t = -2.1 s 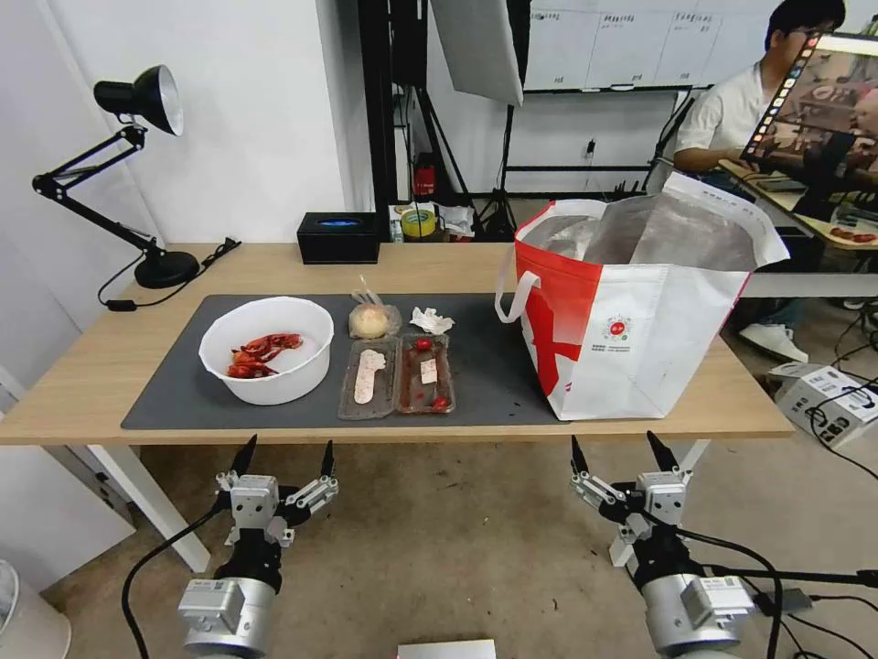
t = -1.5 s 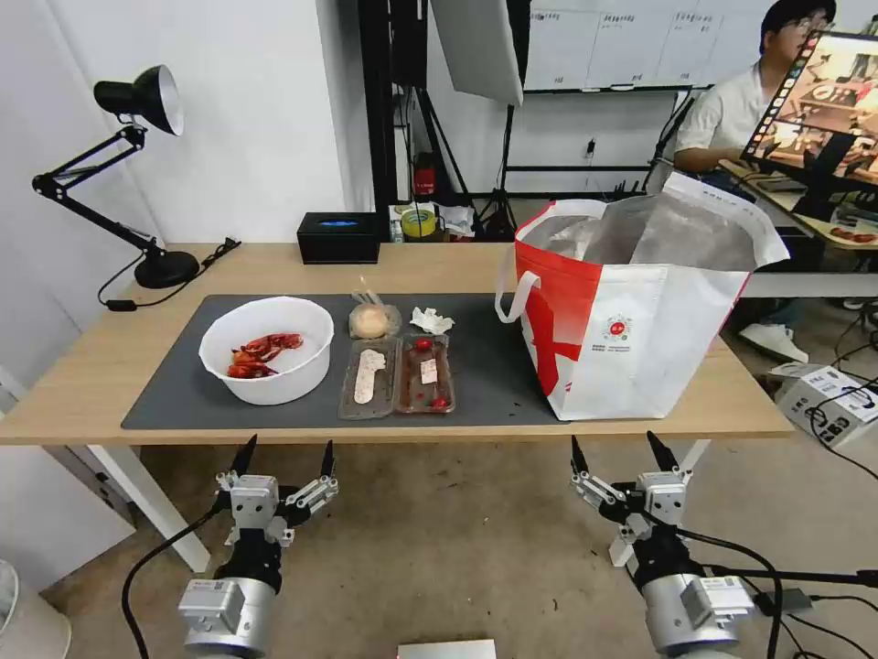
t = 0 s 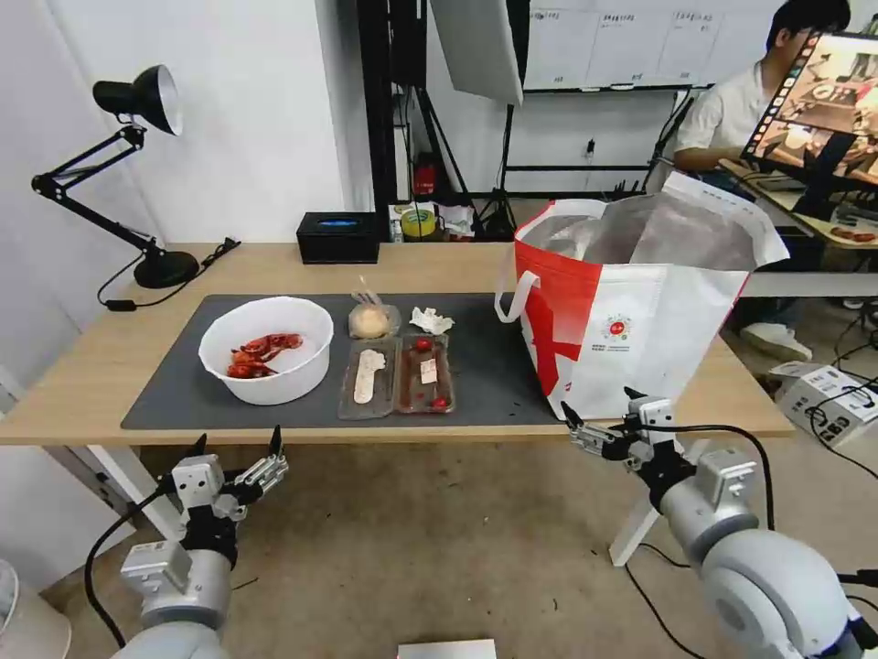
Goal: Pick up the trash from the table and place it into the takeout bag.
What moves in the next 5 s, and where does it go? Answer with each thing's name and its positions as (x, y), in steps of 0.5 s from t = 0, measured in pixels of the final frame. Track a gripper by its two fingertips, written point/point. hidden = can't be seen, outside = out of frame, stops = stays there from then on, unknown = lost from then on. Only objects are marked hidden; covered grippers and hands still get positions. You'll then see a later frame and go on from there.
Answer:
robot's left gripper: (203, 438)/(276, 427) (242, 441)/(306, 427) (322, 437)/(352, 395) (349, 430)/(375, 389) (360, 433)/(388, 396) (372, 426)/(400, 390) (381, 422)/(410, 388) (383, 424)/(413, 392) (378, 419)/(407, 386) (370, 409)/(397, 374) (356, 384)/(379, 350)
robot's right gripper: (629, 392)/(565, 405) (613, 391)/(551, 404) (593, 386)/(534, 398) (596, 384)/(536, 395) (594, 387)/(535, 398) (597, 391)/(537, 402) (598, 393)/(539, 403) (598, 395)/(540, 404) (595, 400)/(537, 408) stops

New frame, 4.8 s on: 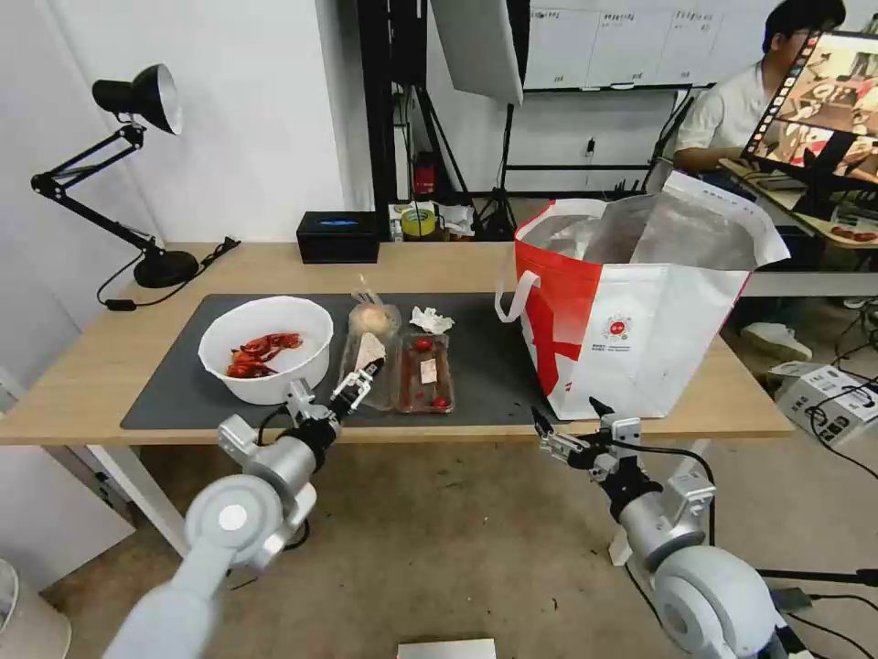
clear plastic clamshell food box: (399, 369) (407, 367) (415, 368) (422, 369) stops
robot's left gripper: (358, 395)/(383, 359) (360, 380)/(383, 347) (378, 377)/(404, 347) (409, 368)/(438, 342) (410, 349)/(447, 338) (421, 349)/(456, 391) (421, 368)/(433, 383) (430, 379)/(430, 379) (421, 387)/(421, 387) (416, 391)/(416, 391) (414, 395)/(414, 396)
robot's right gripper: (592, 403)/(534, 411) (590, 405)/(533, 414) (597, 404)/(538, 412) (619, 404)/(557, 410) (621, 404)/(560, 409) (580, 392)/(533, 390) (563, 380)/(522, 374) (547, 370)/(509, 360) (520, 359)/(484, 347) (491, 361)/(455, 348) (479, 376)/(440, 360)

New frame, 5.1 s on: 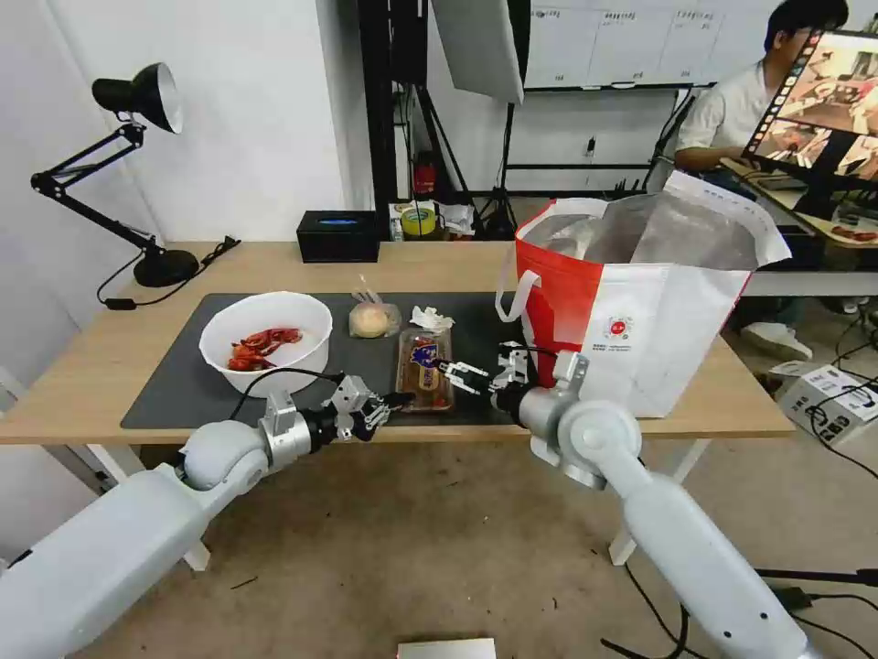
clear plastic clamshell food box: (424, 369) (424, 369) (423, 370) (422, 371) (420, 372) (417, 374) (417, 372) (416, 345) (438, 296) (498, 258) (557, 219)
robot's left gripper: (414, 396)/(414, 396) (416, 399)/(416, 399) (416, 401)/(416, 401) (414, 400)/(415, 400) (414, 401)/(414, 401) (415, 400)/(415, 400) (386, 395)/(386, 395) (332, 402)/(348, 420) (300, 404)/(339, 444) stops
robot's right gripper: (475, 379)/(435, 363) (462, 368)/(422, 353) (450, 369)/(409, 354) (437, 373)/(397, 359) (430, 380)/(401, 370) (420, 379)/(414, 377) (419, 368)/(418, 368) (414, 352)/(414, 352) (454, 228)/(454, 228) (587, 163)/(587, 162) (603, 177)/(603, 177)

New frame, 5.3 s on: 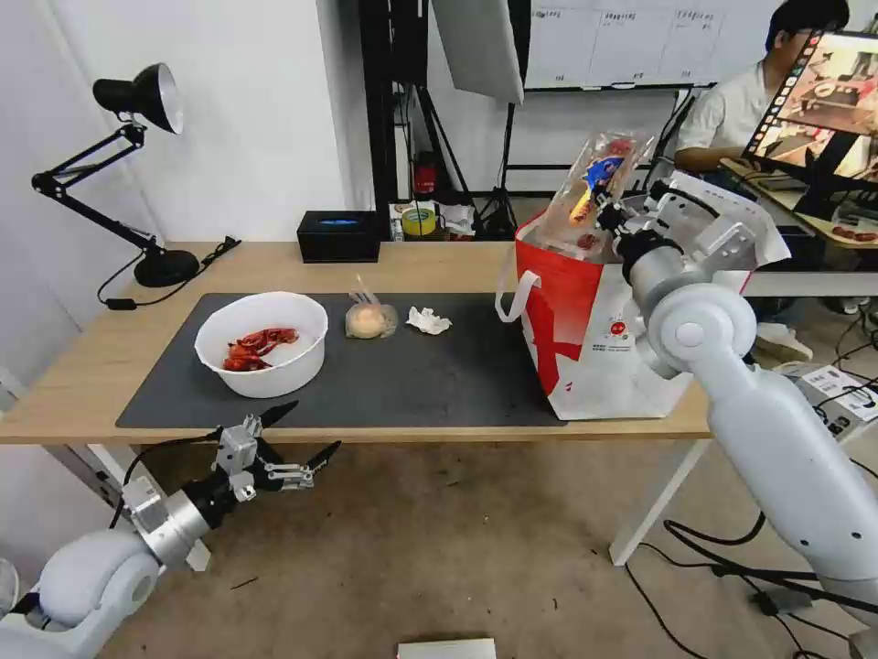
robot's left gripper: (297, 403)/(339, 441) (295, 395)/(338, 434) (298, 387)/(339, 425) (291, 384)/(334, 420) (268, 375)/(317, 405) (232, 385)/(287, 408) (210, 408)/(268, 426) (203, 420)/(260, 437) (210, 418)/(266, 436) stops
robot's right gripper: (597, 192)/(597, 192) (601, 214)/(588, 204) (615, 222)/(579, 194) (583, 203)/(529, 197) (590, 254)/(530, 272) (621, 317)/(557, 335) (622, 391)/(563, 402) (600, 425)/(543, 435) (590, 436)/(534, 447) (556, 411)/(501, 427) (507, 379)/(455, 403)

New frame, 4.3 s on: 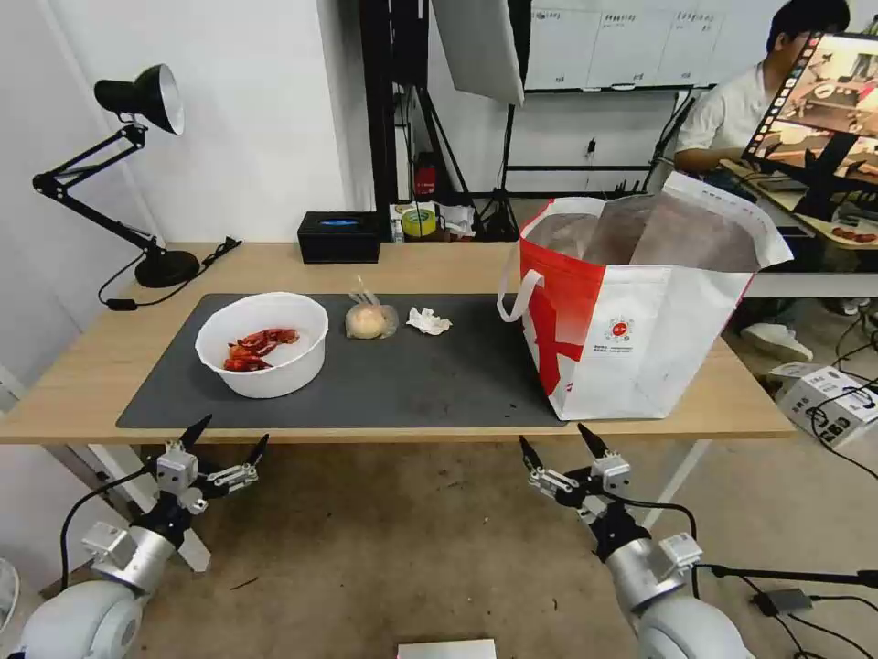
robot's left gripper: (211, 418)/(267, 436) (213, 415)/(270, 433) (217, 416)/(274, 434) (216, 415)/(273, 433) (219, 416)/(276, 435) (220, 418)/(277, 437) (224, 417)/(281, 437) (226, 416)/(282, 437) stops
robot's right gripper: (578, 427)/(522, 440) (522, 391)/(469, 413) (485, 358)/(434, 381) (474, 340)/(421, 354) (470, 328)/(417, 337) (464, 318)/(414, 321) (458, 310)/(410, 313) (457, 312)/(410, 313) (458, 317)/(411, 319) (450, 318)/(404, 320) (443, 317)/(406, 318)

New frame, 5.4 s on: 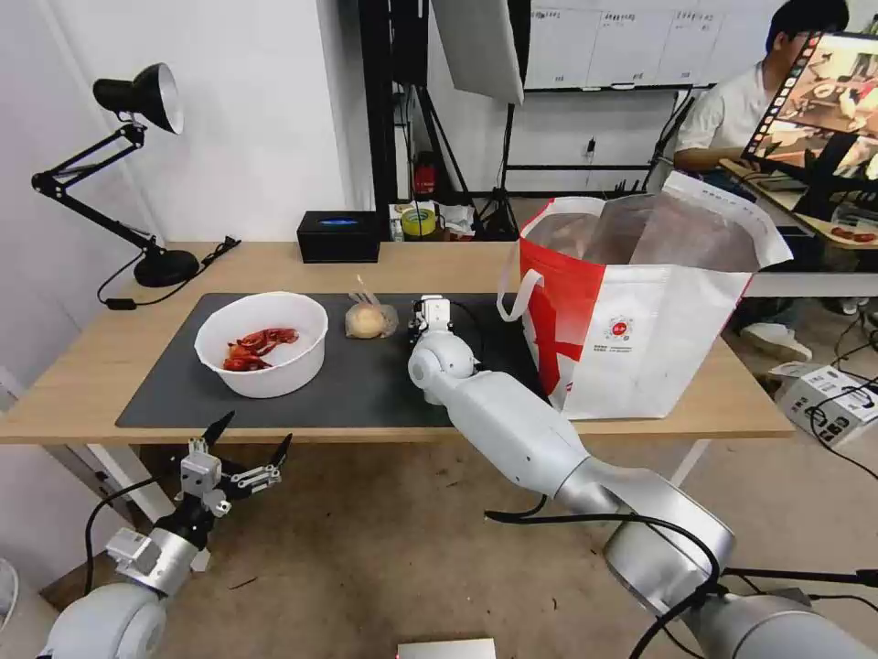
crumpled white tissue: (425, 317) (426, 313) (431, 287) (467, 227) (552, 181) (601, 183) (605, 188) hidden hidden hidden hidden
robot's left gripper: (234, 414)/(291, 435) (237, 412)/(293, 434) (240, 415)/(296, 436) (243, 420)/(300, 441) (245, 420)/(302, 441) stops
robot's right gripper: (437, 322)/(421, 323) (428, 322)/(428, 322) (427, 290)/(427, 290) (459, 232)/(459, 232) (556, 174)/(556, 174) (606, 186)/(595, 185) (629, 201)/(582, 195) (644, 206)/(577, 200) (610, 200)/(544, 197) (538, 251)/(480, 263) (533, 254)/(475, 275)

